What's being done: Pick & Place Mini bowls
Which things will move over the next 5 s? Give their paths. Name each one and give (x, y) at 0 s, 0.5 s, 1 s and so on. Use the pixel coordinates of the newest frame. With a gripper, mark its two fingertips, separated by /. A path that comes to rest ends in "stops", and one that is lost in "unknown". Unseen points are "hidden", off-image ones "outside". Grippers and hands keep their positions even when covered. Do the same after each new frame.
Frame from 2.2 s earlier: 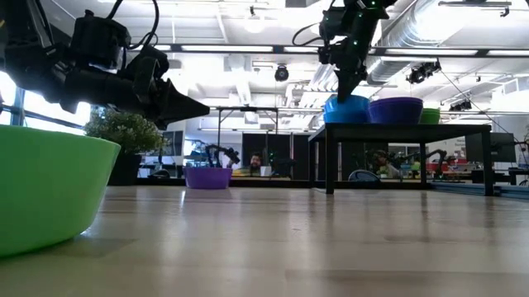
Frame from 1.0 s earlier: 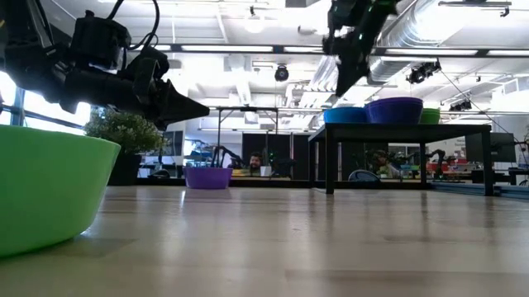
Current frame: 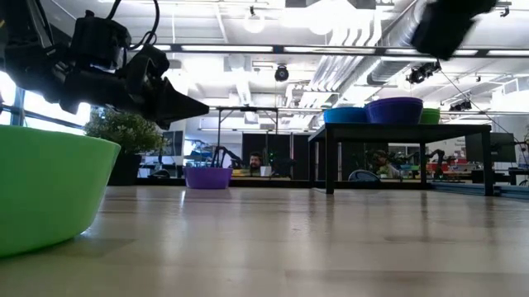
blue mini bowl: hidden hidden hidden hidden hidden (410, 174) (387, 180) (373, 184) (371, 180) (365, 161) (344, 93)
robot's left gripper: (209, 108)/(209, 108) (209, 108)/(209, 108) (209, 111)/(209, 111) (209, 111)/(209, 111) (209, 111)/(209, 111) (208, 115)/(208, 115) (208, 116)/(208, 116) stops
robot's right gripper: (414, 52)/(414, 53) outside outside outside (491, 126)/(491, 127) (423, 170)/(423, 170) (398, 174)/(398, 174) (385, 138)/(392, 143) (396, 158)/(385, 157) (387, 191)/(386, 191) (328, 54)/(328, 55)

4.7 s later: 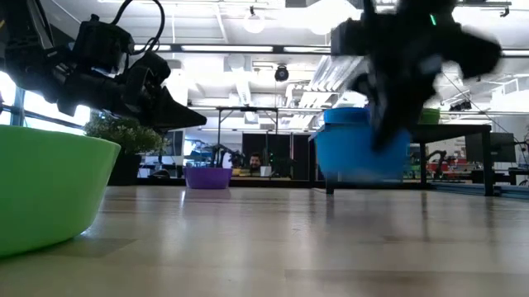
blue mini bowl: (362, 153) (331, 53) (343, 96) (346, 100) (347, 106) (345, 114) stops
green mini bowl: (37, 189) (37, 189) (37, 189) (37, 189) (37, 189) (37, 189) (37, 189) (37, 189) (37, 189) (36, 188) (122, 165)
robot's left gripper: (207, 120)/(207, 120) (207, 120)/(207, 120) (207, 119)/(207, 119) (207, 120)/(207, 120) (206, 122)/(206, 121) (206, 123)/(206, 123) (205, 122)/(205, 122) (209, 120)/(209, 120) (142, 117)/(132, 109) (36, 169)/outside (126, 163)/(126, 162)
robot's right gripper: (375, 158)/(375, 157) (324, 48)/(324, 48) (335, 91)/(335, 91) (341, 97)/(341, 97) (340, 103)/(340, 103) (336, 80)/(337, 82) (326, 60)/(325, 61) (340, 69)/(340, 69) (345, 66)/(345, 66) (348, 52)/(348, 52) (348, 53)/(348, 53)

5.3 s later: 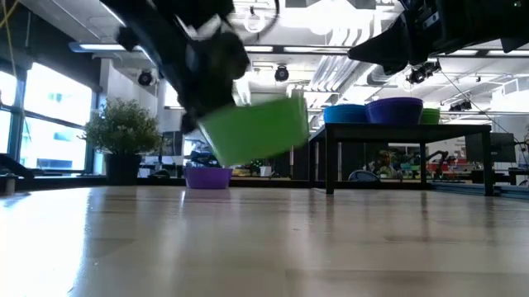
green mini bowl: (255, 131) (314, 167) (323, 184) (323, 184) (323, 184) (337, 184) (346, 185) (348, 185) (339, 122) (354, 60) (384, 74)
robot's left gripper: (244, 141)/(244, 140) (297, 170)/(298, 170) (302, 170)/(305, 168) (287, 124)/(287, 124) (240, 114)/(240, 114) (238, 117)/(238, 117) (238, 118)/(238, 117) (237, 120)/(237, 120) (238, 118)/(238, 118) stops
robot's right gripper: (348, 54)/(348, 54) (348, 56)/(348, 56) (348, 60)/(348, 60) (342, 65)/(342, 65) (334, 125)/(329, 126) (347, 195)/(338, 191) (337, 147)/(334, 146) (330, 175)/(329, 178) (323, 145)/(323, 146) (364, 59)/(364, 59) (393, 74)/(393, 74)

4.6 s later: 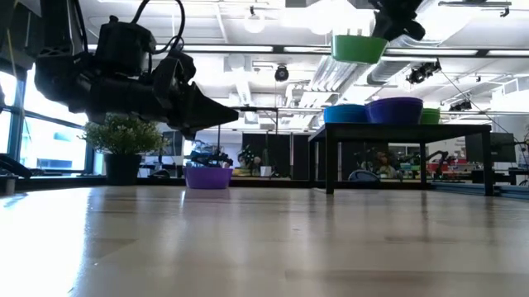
green mini bowl: (359, 49) (390, 81) (398, 96) (398, 97) (402, 92) (406, 100) (409, 110) (411, 115) stops
robot's left gripper: (238, 116)/(238, 115) (238, 115)/(238, 115) (238, 115)/(238, 115) (238, 115)/(238, 115) (238, 115)/(238, 115) (238, 115)/(238, 115) (238, 115)/(238, 115) (238, 115)/(238, 115) (238, 114)/(238, 114) (239, 104)/(239, 104) (226, 128)/(227, 128)
robot's right gripper: (367, 53)/(367, 53) (402, 76)/(402, 76) (413, 91)/(413, 91) (412, 93)/(412, 93) (413, 85)/(413, 85) (416, 95)/(416, 95) (410, 96)/(415, 95) (401, 97)/(401, 96) (331, 57)/(331, 57) (293, 46)/(293, 46) (331, 41)/(331, 41)

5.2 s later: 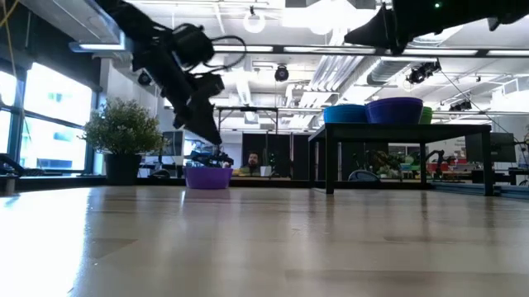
purple mini bowl: (207, 178) (207, 178) (222, 164) (236, 151) (271, 160) (294, 175) (299, 180) (315, 177) (306, 182) (325, 133) (345, 83)
robot's left gripper: (220, 140)/(221, 139) (223, 157)/(228, 159) (211, 178)/(213, 178) (227, 154)/(227, 154) (288, 137)/(288, 137) (305, 155)/(306, 152) (287, 113)/(287, 113) (251, 99)/(251, 99) (234, 105)/(234, 105) (233, 107)/(233, 107) (225, 114)/(225, 114)
robot's right gripper: (342, 39)/(342, 39) (347, 39)/(347, 39) (347, 40)/(347, 40) (348, 40)/(348, 40) (350, 33)/(350, 34) (348, 38)/(348, 38) (348, 44)/(348, 44) (326, 81)/(323, 84) (347, 161)/(338, 158) (332, 187)/(330, 186) (349, 80)/(348, 80)

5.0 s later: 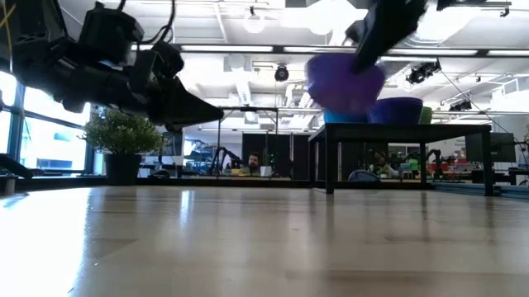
purple mini bowl: (345, 83) (398, 54) (394, 89) (393, 103) (393, 106) (395, 103) (396, 100) (387, 105) stops
stack of purple mini bowls: (394, 111) (394, 111) (394, 111) (394, 111) (394, 111) (395, 108) (395, 106) (386, 110) stops
robot's left gripper: (225, 114)/(225, 114) (208, 103)/(208, 103) (200, 104)/(200, 104) (200, 105)/(200, 105) (187, 111)/(187, 111) (183, 112)/(183, 111) (173, 113)/(173, 113) (161, 104)/(161, 104) (150, 104)/(150, 104) (146, 93)/(146, 93) (146, 93)/(146, 93)
robot's right gripper: (349, 80)/(348, 80) (393, 45)/(393, 45) (388, 86)/(388, 86) (384, 94)/(384, 95) (368, 65)/(368, 66) (356, 59)/(356, 59) (372, 79)/(372, 79) (394, 68)/(394, 68) (403, 71)/(403, 71) (406, 81)/(406, 81) (403, 84)/(403, 84)

